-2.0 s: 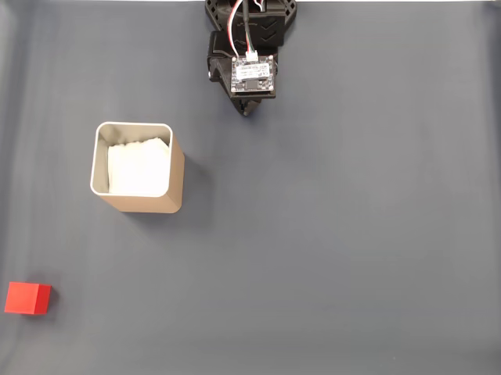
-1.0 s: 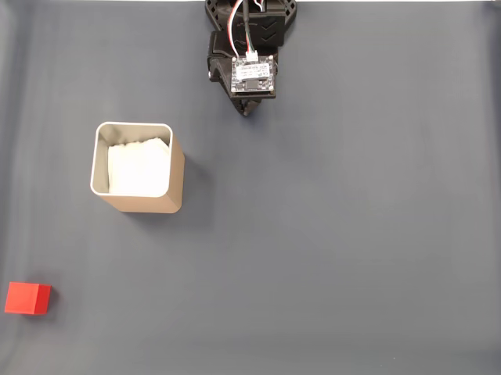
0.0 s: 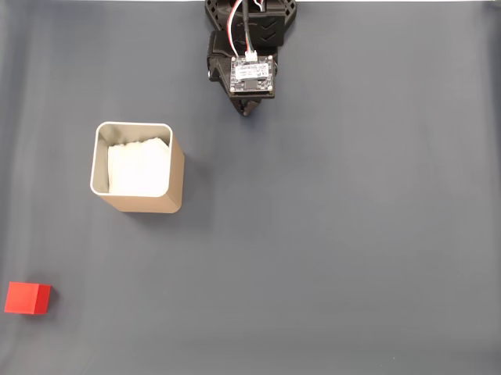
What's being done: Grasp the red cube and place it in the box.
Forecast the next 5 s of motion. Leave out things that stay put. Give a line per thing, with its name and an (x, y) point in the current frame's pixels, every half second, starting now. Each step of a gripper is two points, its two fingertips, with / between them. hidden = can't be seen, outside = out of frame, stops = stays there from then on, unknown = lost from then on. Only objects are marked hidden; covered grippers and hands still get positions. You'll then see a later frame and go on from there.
black gripper: (243, 115)/(247, 115) (243, 115)/(247, 115) (243, 123)/(247, 124) (236, 136)/(241, 137) (229, 149)/(235, 151) (222, 162)/(229, 164) (150, 174)/(156, 178) (75, 182)/(81, 187) (33, 190)/(39, 197) (22, 207)/(49, 232) (10, 223)/(59, 267)

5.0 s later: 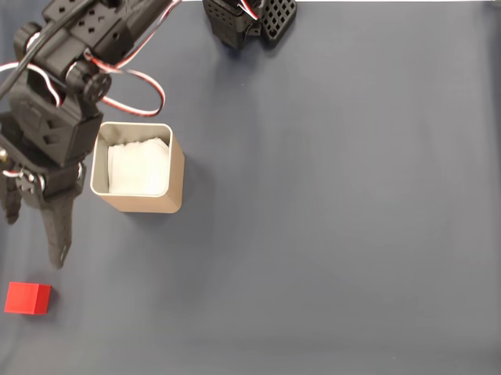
red cube: (28, 298) (28, 298) (28, 298) (28, 298) (28, 298) (28, 298) (28, 298) (28, 298) (24, 297) (16, 294) (13, 291)
black gripper: (10, 223)/(59, 267) (4, 236)/(51, 282) (6, 246)/(51, 293) (15, 256)/(59, 304) (10, 268)/(57, 317) (3, 273)/(50, 321) (4, 274)/(50, 320) (2, 273)/(47, 318) (0, 273)/(42, 315) (0, 273)/(35, 310) (0, 270)/(27, 305)

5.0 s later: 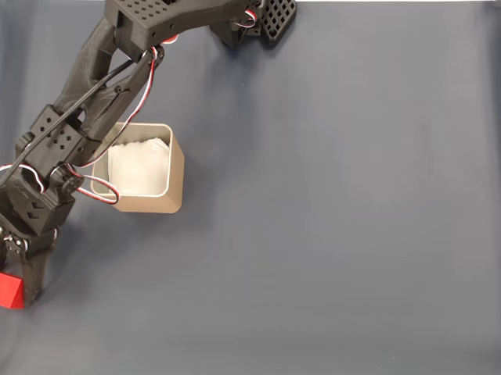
red cube: (13, 291) (13, 291) (10, 290) (7, 287) (5, 284) (2, 280) (5, 276) (9, 271) (7, 267) (3, 253) (4, 236)
black gripper: (0, 270)/(27, 305) (0, 270)/(34, 313) (0, 270)/(25, 314) (0, 270)/(14, 312) (0, 270)/(9, 311) (0, 269)/(1, 306) (0, 265)/(4, 303) (0, 259)/(19, 296) (0, 255)/(17, 290) (0, 241)/(17, 276) (0, 225)/(20, 260)

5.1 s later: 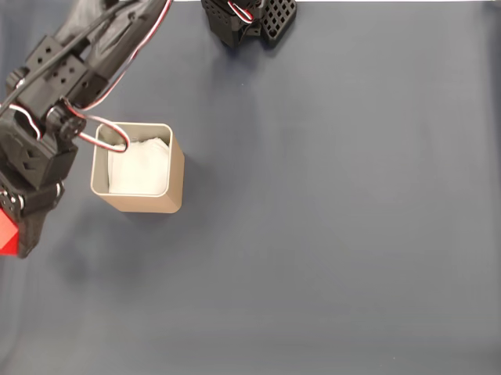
red cube: (4, 233) (23, 207) (44, 179) (72, 163) (101, 148) (112, 142) (119, 145) (128, 156) (137, 168) (141, 173) (141, 173)
black gripper: (0, 222)/(21, 257) (13, 198)/(45, 232) (36, 170)/(69, 205) (63, 156)/(96, 189) (90, 142)/(124, 173) (101, 137)/(134, 167) (104, 137)/(139, 168) (101, 141)/(146, 174) (99, 145)/(152, 181) (123, 150)/(167, 179) (166, 156)/(188, 171)

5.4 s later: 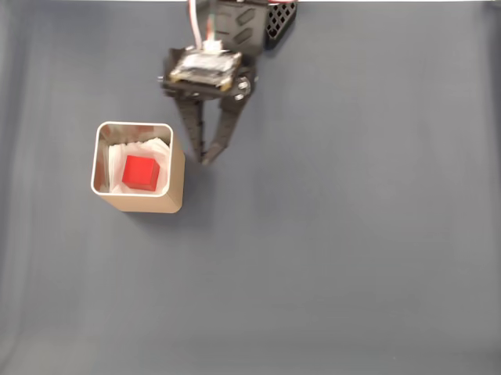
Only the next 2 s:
black gripper: (200, 161)/(205, 164) (233, 148)/(240, 149) (241, 145)/(247, 147) (242, 130)/(247, 131) (243, 117)/(246, 118)

